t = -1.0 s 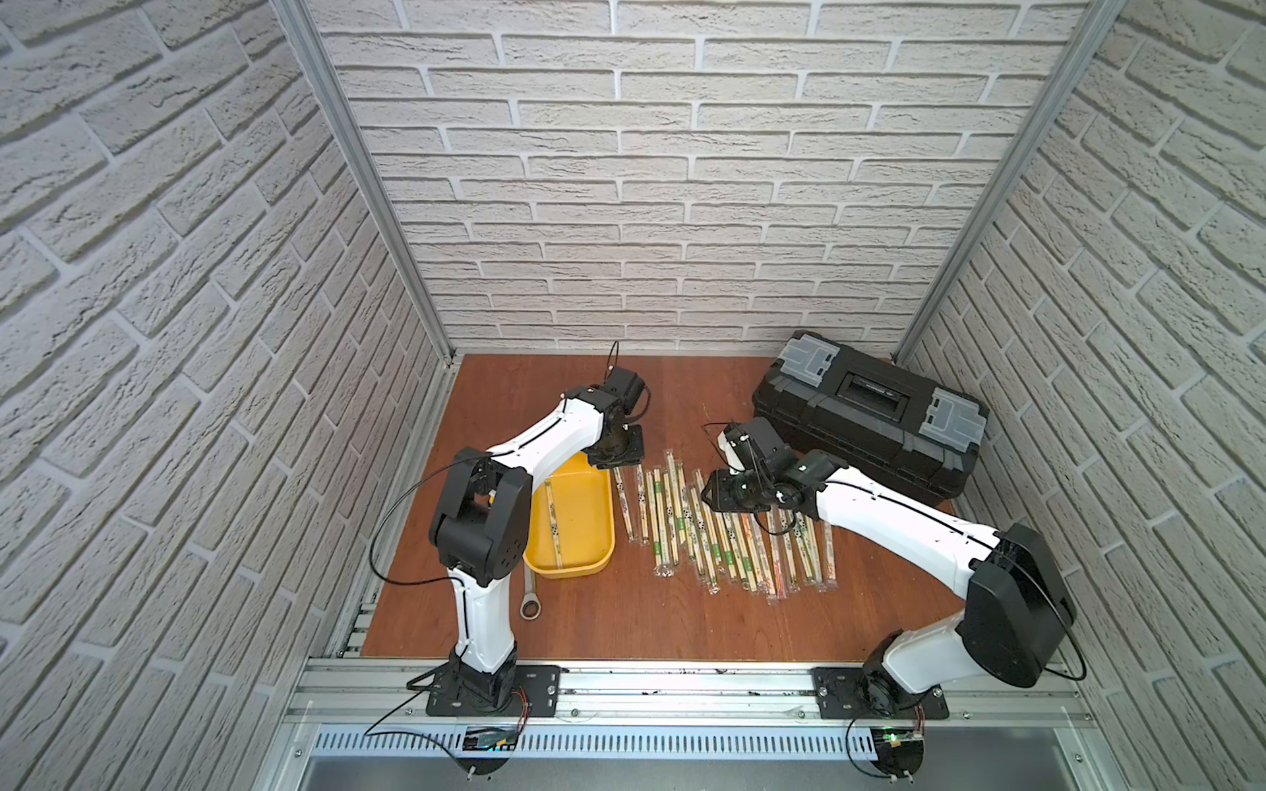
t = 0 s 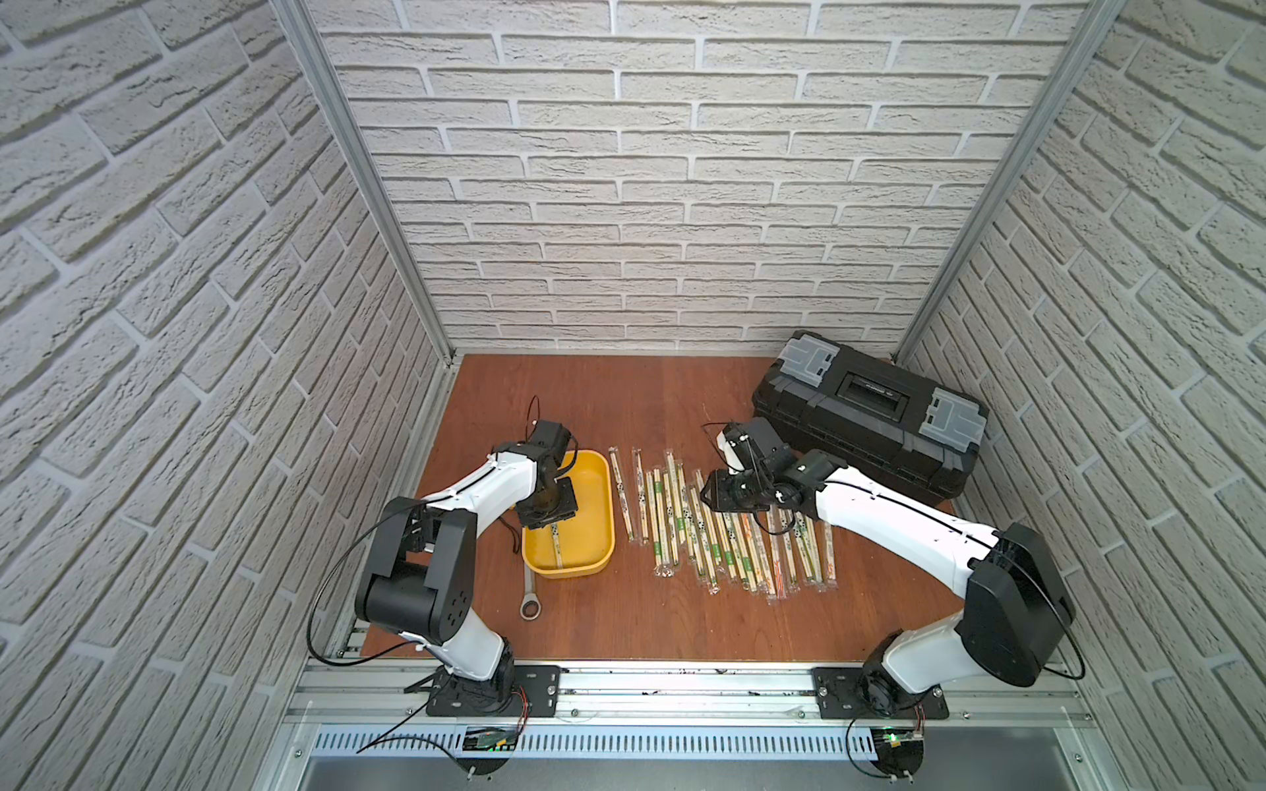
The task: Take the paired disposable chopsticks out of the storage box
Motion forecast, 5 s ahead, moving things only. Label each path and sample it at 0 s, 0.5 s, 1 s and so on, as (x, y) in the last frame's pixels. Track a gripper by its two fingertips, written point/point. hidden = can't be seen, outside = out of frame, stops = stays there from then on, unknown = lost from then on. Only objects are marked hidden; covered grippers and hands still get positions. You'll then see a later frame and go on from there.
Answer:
wrapped pair of disposable chopsticks: (554, 522) (556, 522) (560, 520) (599, 506) (633, 494) stops
robot's left gripper: (546, 521)/(566, 515) (554, 524)/(562, 521) (555, 514)/(558, 513) (599, 457)/(603, 456) (629, 479)/(632, 479) (624, 469)/(645, 465) (513, 432)/(566, 422) (453, 498)/(503, 485) (462, 472)/(511, 462) (473, 460)/(520, 453) (474, 460)/(521, 454)
robot's right gripper: (702, 497)/(718, 497) (701, 495)/(718, 496) (701, 493)/(717, 494) (711, 481)/(728, 483) (743, 483)/(760, 486) (750, 482)/(771, 485) (777, 453)/(827, 457) (823, 474)/(873, 482) (818, 466)/(865, 471) (803, 459)/(849, 459) (802, 460)/(847, 459)

